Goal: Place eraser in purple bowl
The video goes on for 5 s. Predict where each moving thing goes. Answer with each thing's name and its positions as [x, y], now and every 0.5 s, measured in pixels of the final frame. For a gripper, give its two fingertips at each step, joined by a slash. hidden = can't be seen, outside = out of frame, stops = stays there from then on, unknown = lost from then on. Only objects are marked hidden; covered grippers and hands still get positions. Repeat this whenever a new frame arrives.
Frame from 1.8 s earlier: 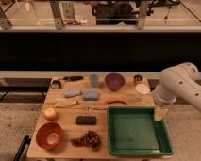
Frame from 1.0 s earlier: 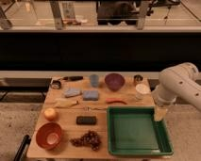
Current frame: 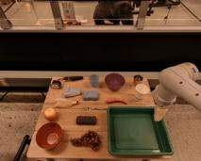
robot's right gripper: [156, 118]/[151, 95] [156, 118]/[151, 95] [156, 118]/[150, 95] [148, 123]/[142, 99] [141, 127]/[134, 103] [130, 132]/[123, 107] [121, 134]/[114, 109] [115, 137]/[107, 112] [111, 137]/[104, 112] [104, 126]/[97, 104] [99, 125]/[92, 104]

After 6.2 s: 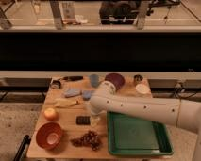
robot's right gripper: [91, 125]/[84, 105] [90, 127]/[82, 107] [91, 126]/[84, 106] [89, 126]/[83, 106] [89, 126]/[83, 107] [87, 124]/[82, 110] [85, 119]/[84, 114] [85, 117]/[84, 114] [86, 120]/[83, 111] [88, 125]/[82, 106] [88, 126]/[82, 106]

